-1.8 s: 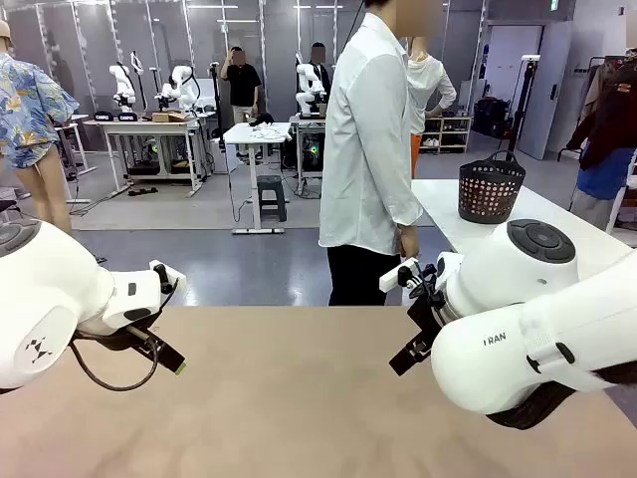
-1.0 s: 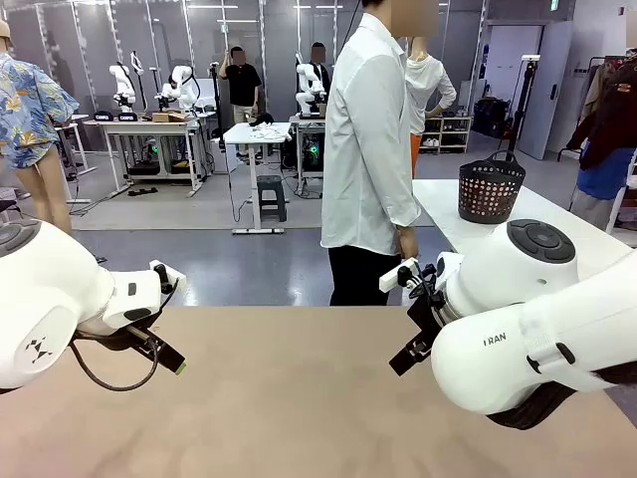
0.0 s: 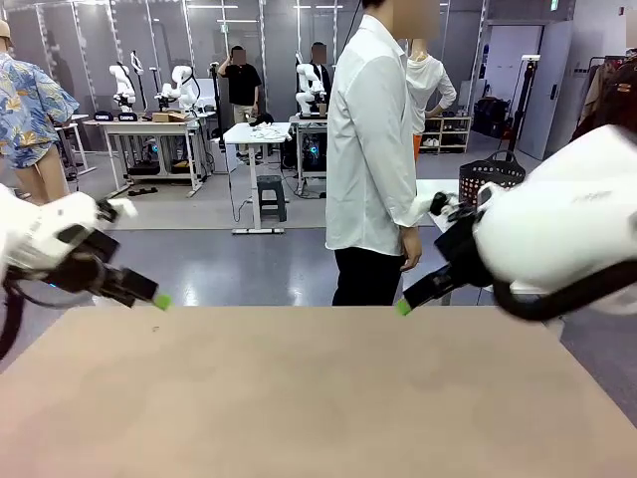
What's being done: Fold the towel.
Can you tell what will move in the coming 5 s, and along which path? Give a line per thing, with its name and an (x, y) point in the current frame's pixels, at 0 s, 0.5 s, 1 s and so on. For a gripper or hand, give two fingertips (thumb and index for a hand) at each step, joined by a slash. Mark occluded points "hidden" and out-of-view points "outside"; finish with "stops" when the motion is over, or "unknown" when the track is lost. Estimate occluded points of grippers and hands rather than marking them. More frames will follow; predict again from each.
black perforated basket: (491, 190) (491, 190) (491, 190) (491, 190) (491, 190) (491, 190) (480, 188) (449, 209) (418, 230) (412, 254) (443, 283)
pink towel: (488, 197) (488, 197) (488, 197) (488, 197) (488, 197) (488, 197) (478, 197) (448, 219) (419, 240) (413, 264) (441, 292)
hand on the left: (419, 259)/(409, 269) (419, 259)/(409, 269) (418, 258)/(408, 268) (434, 240)/(428, 250) (478, 173)/(488, 183) (486, 172)/(499, 184) (468, 179)/(479, 192) (423, 187)/(432, 203) (379, 195)/(385, 214) (370, 204)/(378, 222) (413, 213)/(428, 223)
hand on the right: outside outside outside outside outside outside (425, 189)/(420, 197) (418, 196)/(418, 205) (411, 202)/(416, 213) (422, 216)/(426, 226) (458, 241)/(455, 246)
robot's left gripper: (166, 304)/(135, 300) (73, 232)/(53, 250) outside outside outside outside outside outside stops
robot's right gripper: (434, 297)/(401, 309) (505, 287)/(503, 275) (593, 299)/(609, 275) (632, 294)/outside (628, 300)/outside (625, 303)/outside (625, 303)/outside (627, 299)/outside stops

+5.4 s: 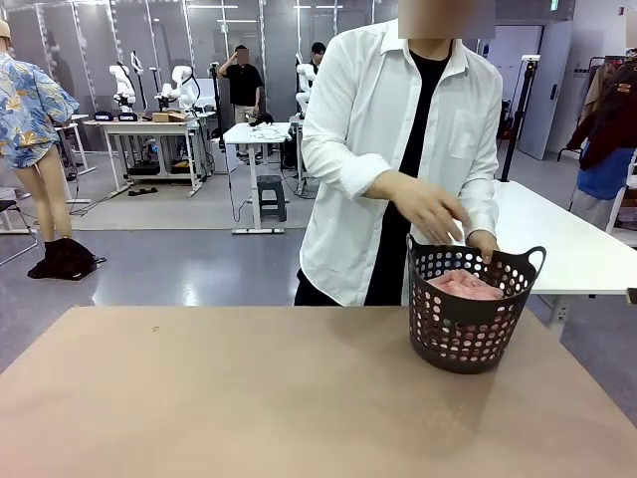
pink towel: (464, 315) (464, 317) (429, 255) (367, 188) (344, 261) (321, 333) (320, 333) (324, 315) (308, 254) (294, 234) (290, 316)
hand on the left: (447, 221)/(469, 224) (465, 293)/(489, 298) (404, 233)/(414, 232) (305, 161)/(298, 159) (300, 226)/(289, 231) (294, 292)/(280, 304) (278, 306)/(267, 322) (259, 309)/(252, 326) (213, 172)/(211, 187) (179, 108)/(180, 121) (180, 243)/(181, 253)
hand on the right: (487, 261)/(478, 262) (489, 256)/(479, 261) (491, 254)/(480, 260) (467, 252)/(459, 259) (405, 250)/(407, 259) (344, 247)/(356, 259) (335, 231)/(342, 243) (338, 211)/(338, 222) (368, 131)/(363, 145) (387, 111)/(379, 126) (382, 240)/(377, 250)

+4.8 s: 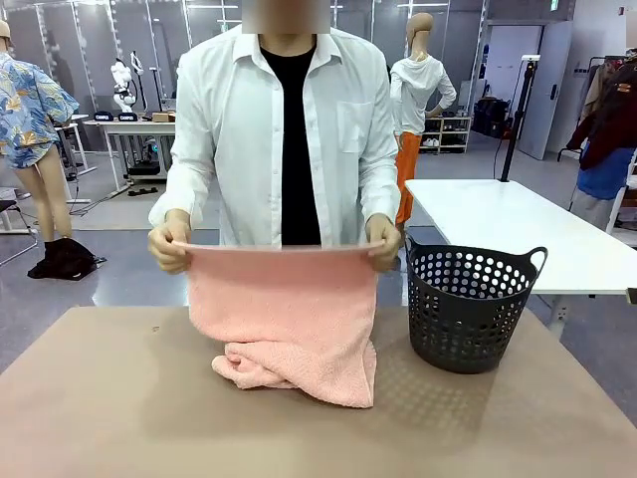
pink towel: (289, 319) (293, 311) (297, 304) (302, 305) (305, 301) (308, 300) (309, 299) (311, 296) stops
hand on the left: (186, 245)/(186, 254) (171, 241)/(173, 251) (155, 237)/(160, 248) (165, 233)/(172, 242) (165, 229)/(174, 238) (162, 223)/(174, 233) (161, 219)/(173, 229) (161, 214)/(173, 225) (161, 211)/(172, 223) (163, 208)/(171, 220) (164, 205)/(171, 217)
hand on the right: (373, 242)/(369, 253) (395, 236)/(389, 245) (417, 230)/(409, 238) (430, 232)/(422, 240) (435, 227)/(427, 234) (441, 225)/(433, 232) (444, 226)/(436, 233) (447, 219)/(439, 227) stops
robot's left gripper: outside outside outside outside outside outside outside/(0, 210) (103, 237)/(136, 168) (191, 202)/(212, 147) (182, 223)/(202, 179) (194, 227)/(212, 184)
robot's right gripper: (628, 299)/outside (628, 299)/outside (628, 299)/outside outside (603, 200)/(622, 226) (581, 209)/(604, 241) (580, 201)/(607, 236) (510, 154)/(547, 198) (455, 150)/(484, 194) (434, 153)/(458, 194) (419, 157)/(438, 197)

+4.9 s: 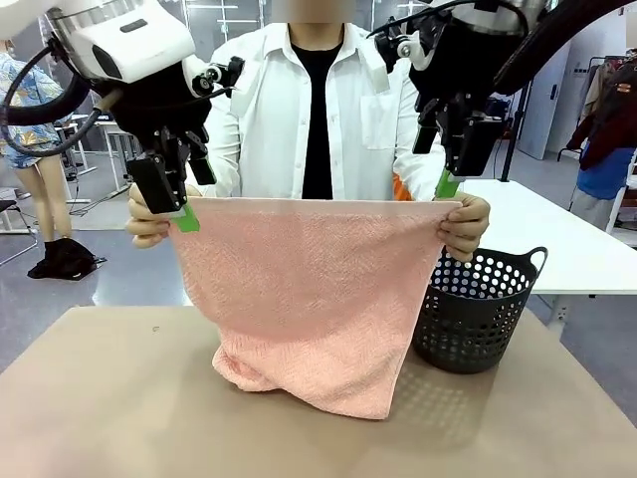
pink towel: (311, 293) (309, 294) (307, 292) (305, 291) (304, 290) (302, 294) (300, 294) (297, 290) (295, 287) (298, 290) (299, 280)
hand on the left: (164, 204)/(171, 217) (163, 207)/(169, 219) (162, 204)/(168, 217) (161, 202)/(167, 214) (159, 199)/(165, 212) (163, 202)/(171, 216) (191, 250)/(202, 265) (209, 289)/(218, 306) (218, 309)/(228, 329) (217, 264)/(226, 283) (285, 211)/(288, 227)
hand on the right: (449, 216)/(441, 225) (445, 217)/(438, 226) (444, 214)/(437, 225) (444, 212)/(437, 223) (443, 209)/(436, 222) (438, 212)/(432, 225) (401, 270)/(391, 289) (382, 301)/(373, 320) outside outside outside
robot's left gripper: (193, 228)/(211, 185) (192, 229)/(206, 189) (191, 229)/(203, 191) (193, 232)/(197, 216) (190, 224)/(191, 219) stops
robot's right gripper: (421, 157)/(440, 196) (413, 164)/(430, 202) (412, 192)/(425, 228) (410, 219)/(418, 244) (408, 236)/(409, 240) stops

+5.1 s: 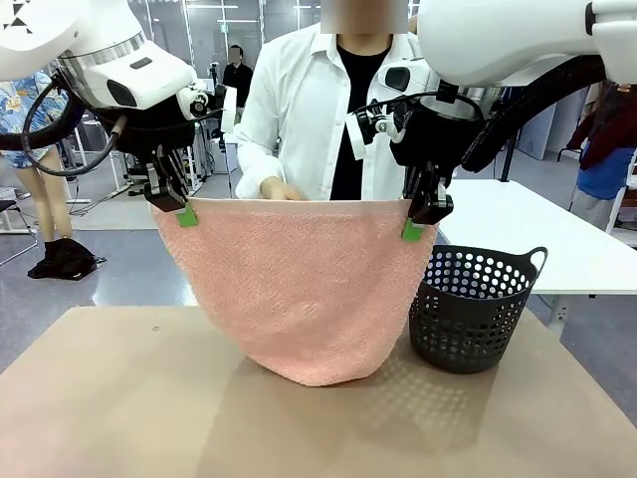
pink towel: (300, 278) (296, 285) (311, 282) (296, 277) (300, 279) (299, 281) (299, 288) stops
hand on the left: (302, 200)/(304, 216) (324, 185)/(320, 196) (336, 159)/(336, 170) (245, 154)/(248, 167) (206, 186)/(202, 198) (157, 188)/(162, 204) (155, 191)/(164, 213) (157, 192)/(166, 212) (159, 193)/(168, 213) (163, 195)/(171, 212) (160, 190)/(172, 205)
hand on the right: outside outside outside (428, 200)/(425, 214) (438, 185)/(433, 200) (444, 193)/(438, 209) (443, 199)/(435, 215) (440, 199)/(433, 216) (443, 202)/(435, 218) (447, 202)/(438, 217) (448, 193)/(436, 206)
robot's left gripper: (191, 223)/(192, 222) (191, 223)/(192, 222) (191, 223)/(192, 222) (191, 223)/(192, 222) (191, 223)/(192, 222) (191, 223)/(192, 222) (192, 223)/(192, 222) (192, 223)/(192, 222) (189, 231)/(192, 212) (182, 229)/(188, 192) (174, 178)/(178, 137)
robot's right gripper: (407, 238)/(408, 239) (407, 238)/(408, 239) (407, 238)/(408, 239) (407, 238)/(408, 239) (407, 238)/(408, 239) (407, 238)/(408, 239) (407, 238)/(408, 239) (407, 238)/(408, 239) (405, 219)/(414, 249) (406, 211)/(416, 244) (413, 162)/(423, 201)

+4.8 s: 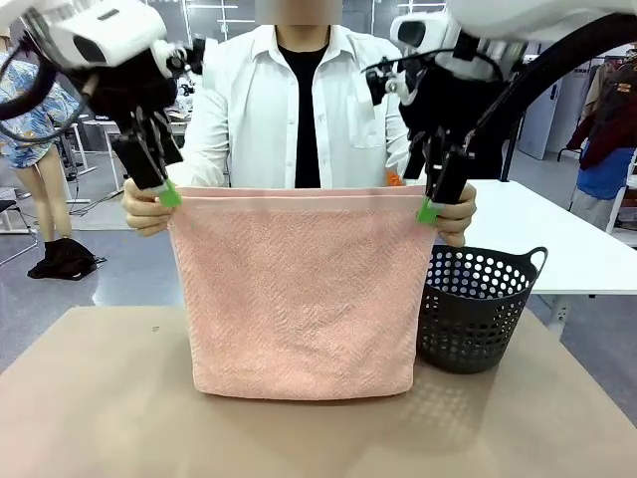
pink towel: (303, 289) (301, 283) (300, 276) (300, 270) (300, 271) (301, 275) (302, 278) (300, 279) (300, 262) (299, 244) (296, 234)
hand on the left: (162, 194)/(174, 209) (157, 185)/(170, 199) (153, 175)/(165, 188) (151, 166)/(162, 179) (151, 162)/(163, 176) (155, 164)/(165, 178) (151, 172)/(168, 185) (199, 266)/(213, 280) (221, 293)/(230, 308) (230, 283)/(236, 298) (224, 223)/(231, 238)
hand on the right: (448, 196)/(437, 210) (447, 187)/(434, 200) (448, 177)/(435, 190) (448, 166)/(438, 180) (445, 161)/(436, 175) (443, 165)/(434, 178) (444, 171)/(433, 186) (399, 262)/(389, 279) (383, 290)/(377, 308) (379, 295)/(376, 314) outside
robot's left gripper: (174, 202)/(179, 163) (180, 167)/(183, 125) (193, 181)/(196, 143) (195, 199)/(199, 164) (197, 202)/(199, 194) (196, 201)/(197, 198) stops
robot's right gripper: (410, 182)/(421, 220) (413, 154)/(424, 194) (404, 170)/(414, 207) (397, 181)/(407, 216) (397, 205)/(399, 213) (397, 208)/(399, 215) stops

